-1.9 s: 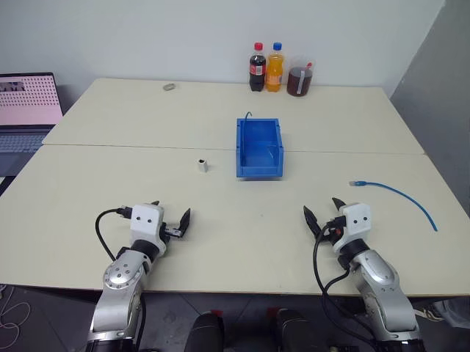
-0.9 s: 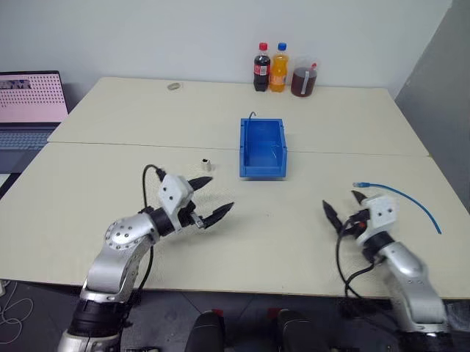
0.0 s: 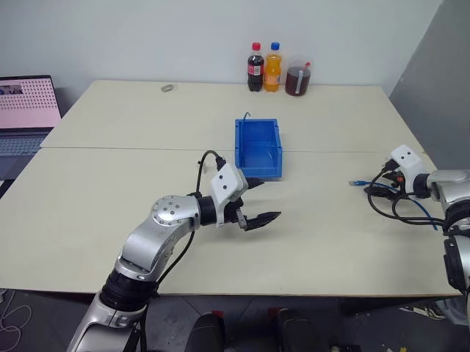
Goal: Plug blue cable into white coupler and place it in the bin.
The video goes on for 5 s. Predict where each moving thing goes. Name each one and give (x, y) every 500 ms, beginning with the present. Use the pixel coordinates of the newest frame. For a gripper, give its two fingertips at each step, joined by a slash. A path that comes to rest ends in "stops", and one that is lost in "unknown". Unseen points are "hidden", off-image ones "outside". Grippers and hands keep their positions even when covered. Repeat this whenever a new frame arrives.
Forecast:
blue network cable: (399, 194) (387, 194) (365, 196) (272, 212) (270, 211) (267, 211) (267, 210) (269, 214) (304, 195) (311, 189) (317, 180)
left gripper: (264, 182)/(281, 213) (254, 190)/(269, 220) (234, 206)/(246, 235) (186, 213)/(199, 241) (184, 207)/(198, 232) (202, 203)/(215, 227) (221, 208)/(228, 225) (227, 218)/(228, 223) (252, 205)/(253, 211) (254, 202)/(255, 209) (256, 200)/(257, 206)
right gripper: (363, 190)/(383, 175) (356, 188)/(364, 180) (339, 188)/(341, 186) (245, 213)/(247, 209) (246, 225)/(247, 204) (247, 237)/(253, 208) (251, 236)/(263, 207) (254, 231)/(267, 202) (252, 237)/(267, 214) (251, 211)/(265, 196) (252, 198)/(257, 192)

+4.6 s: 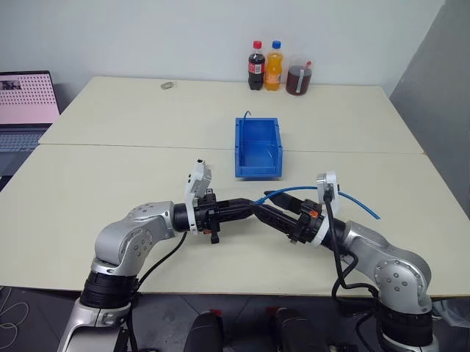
blue network cable: (312, 188) (318, 178) (314, 180) (316, 180) (316, 179) (315, 177) (314, 175) (314, 175) (328, 182) (317, 183) (302, 186)
white coupler: (201, 166) (201, 166) (201, 166) (202, 165) (205, 164) (206, 164) (207, 164) (206, 163) (220, 195) (236, 220) (239, 224)
left gripper: (254, 202)/(256, 208) (256, 200)/(258, 205) (254, 198)/(256, 206) (209, 194)/(224, 211) (183, 176)/(207, 190) (193, 166)/(219, 177) (202, 158)/(225, 164) (205, 159)/(218, 163) (230, 194)/(234, 202) (246, 221)/(247, 230) (249, 225)/(250, 235)
right gripper: (250, 205)/(264, 192) (252, 196)/(256, 191) (252, 196)/(255, 192) (254, 195)/(257, 191) (255, 193)/(258, 189) (255, 190)/(258, 186) (255, 187)/(258, 183) (255, 188)/(258, 184) (262, 199)/(265, 195) (253, 205)/(256, 201) (244, 209)/(246, 205)

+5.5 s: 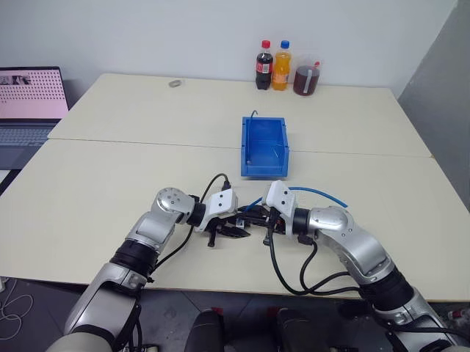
blue network cable: (288, 188) (284, 187) (281, 185) (283, 187) (286, 188) (284, 191) (281, 189) (278, 188) (275, 190) (272, 193) (289, 177)
white coupler: (240, 224) (241, 224) (241, 224) (242, 223) (241, 220) (241, 220) (241, 221) (240, 222) (238, 224) (236, 226) (239, 210)
left gripper: (250, 225)/(251, 235) (250, 225)/(252, 235) (251, 225)/(252, 235) (252, 224)/(253, 234) (251, 222)/(252, 231) (250, 221)/(252, 231) (250, 221)/(252, 231) (249, 222)/(251, 232) (247, 224)/(249, 234) (245, 227)/(247, 237) (237, 207)/(243, 225)
right gripper: (236, 213)/(238, 208) (236, 213)/(237, 208) (236, 211)/(238, 206) (238, 212)/(240, 207) (237, 211)/(239, 206) (237, 211)/(240, 206) (237, 211)/(240, 206) (236, 211)/(238, 206) (233, 214)/(235, 209) (232, 216)/(234, 211) (240, 197)/(242, 193)

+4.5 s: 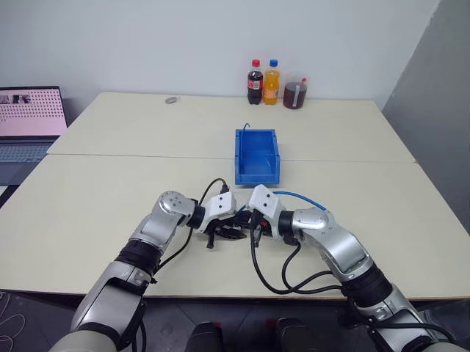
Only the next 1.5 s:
blue network cable: (272, 193) (289, 177) (307, 161) (305, 117)
white coupler: (236, 226) (239, 210) (243, 194) (254, 151)
left gripper: (245, 227)/(247, 237) (237, 207)/(243, 225) (229, 186)/(239, 213) (218, 160)/(234, 186)
right gripper: (232, 216)/(234, 211) (240, 197)/(242, 193) (248, 178)/(250, 175) (257, 136)/(259, 132)

